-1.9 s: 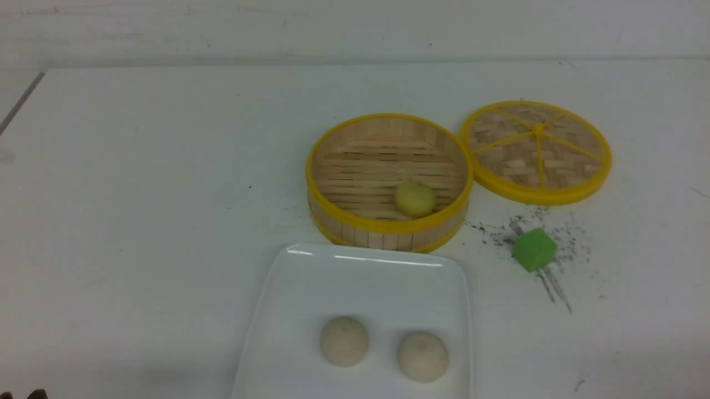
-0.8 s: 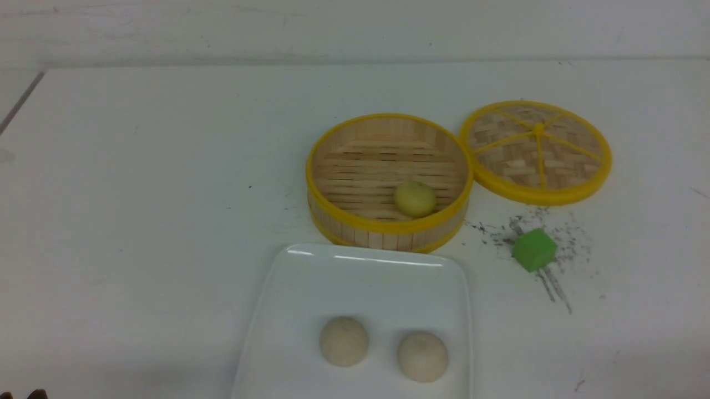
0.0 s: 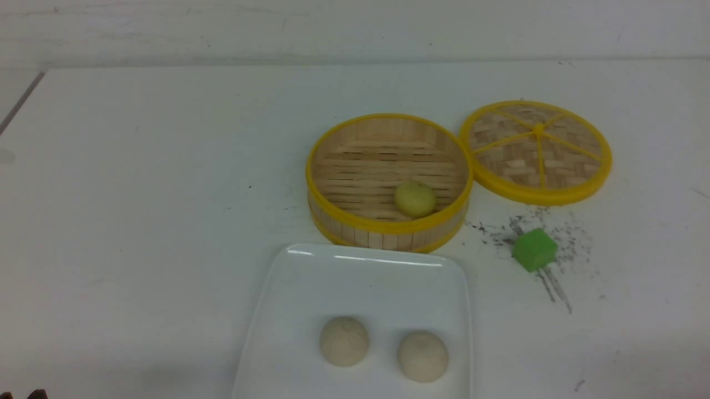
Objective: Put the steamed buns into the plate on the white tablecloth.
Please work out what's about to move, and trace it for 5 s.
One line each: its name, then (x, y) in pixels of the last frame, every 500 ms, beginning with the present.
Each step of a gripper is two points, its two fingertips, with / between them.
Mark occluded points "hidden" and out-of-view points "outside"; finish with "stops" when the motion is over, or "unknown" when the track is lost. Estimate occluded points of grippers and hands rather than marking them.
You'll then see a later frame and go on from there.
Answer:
robot's right gripper: outside outside outside outside outside outside outside outside (654, 105)/(669, 105) (567, 98)/(582, 96) (505, 120)/(523, 113)

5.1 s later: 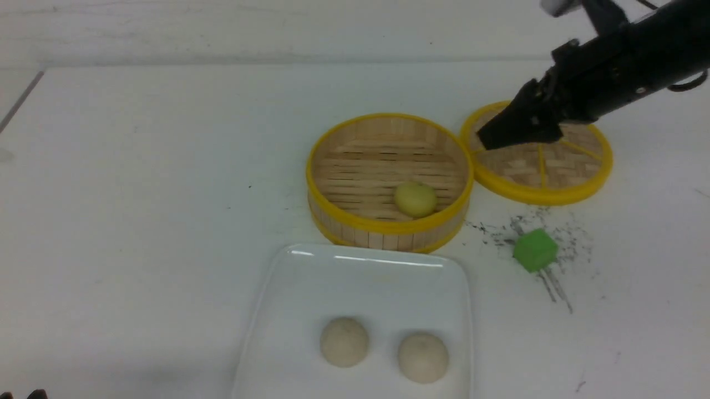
yellow steamed bun: (415, 199) (415, 199) (415, 199) (415, 199) (412, 201) (412, 185) (419, 193) (429, 225) (432, 257) (414, 283) (404, 301)
robot's right gripper: (485, 136)/(502, 125) (444, 169)/(458, 152) (412, 192)/(425, 172) (412, 196)/(424, 175) (412, 207)/(418, 195) (409, 185)/(410, 185) (432, 134)/(432, 134) (440, 153)/(441, 152) (434, 253)/(434, 252) (406, 276)/(406, 274) (400, 293)/(402, 287)

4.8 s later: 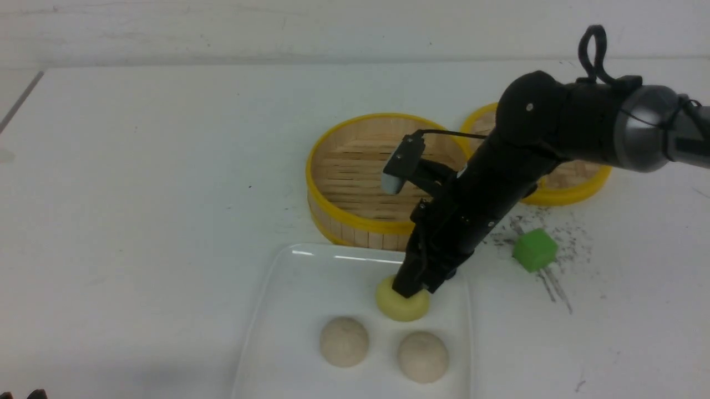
yellow steamed bun: (403, 298) (406, 306) stops
robot's right gripper: (400, 289)/(400, 288) (393, 298)/(401, 276) (412, 72)/(430, 35) outside outside outside outside outside outside outside outside

